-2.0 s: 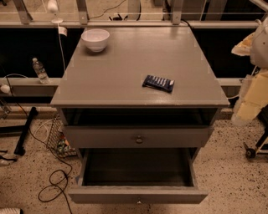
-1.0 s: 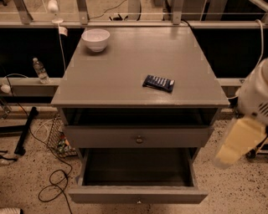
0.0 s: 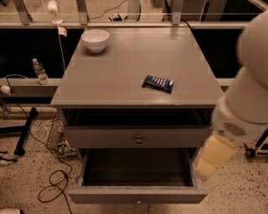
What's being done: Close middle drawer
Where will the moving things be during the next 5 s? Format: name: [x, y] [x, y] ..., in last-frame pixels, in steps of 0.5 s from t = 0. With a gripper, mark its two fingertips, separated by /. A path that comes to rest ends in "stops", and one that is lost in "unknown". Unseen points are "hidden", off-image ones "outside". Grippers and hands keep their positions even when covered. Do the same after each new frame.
robot gripper: [199, 177]/[220, 116] [174, 189]/[196, 135] [167, 196]/[191, 145] [168, 199]/[195, 152] [169, 209]/[207, 173] [172, 212]/[214, 189] [172, 212]/[215, 205] [171, 212]/[214, 204] [167, 212]/[212, 204] [167, 211]/[212, 206] [174, 211]/[205, 209]

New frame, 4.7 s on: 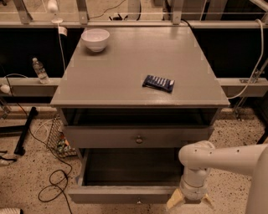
gray drawer with round knob: [138, 176] [138, 176] [138, 176] [138, 176] [138, 176] [138, 175] [138, 173] [138, 169] [138, 167] [138, 164] [137, 161]
robot gripper: [167, 210]/[212, 207] [177, 212]/[201, 210] [186, 212]/[191, 212] [183, 212]/[187, 211] [180, 210]/[184, 209] [177, 206]/[181, 205] [174, 198]/[178, 196] [171, 195]/[175, 193] [168, 190]/[171, 188] [165, 184]/[166, 181] [163, 175]/[165, 171]

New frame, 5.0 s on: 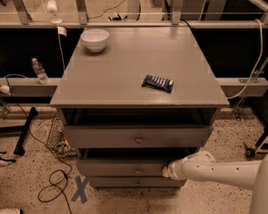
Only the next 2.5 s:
robot gripper: [163, 175]/[165, 171] [162, 170]/[163, 166] [160, 168]/[162, 164] stops

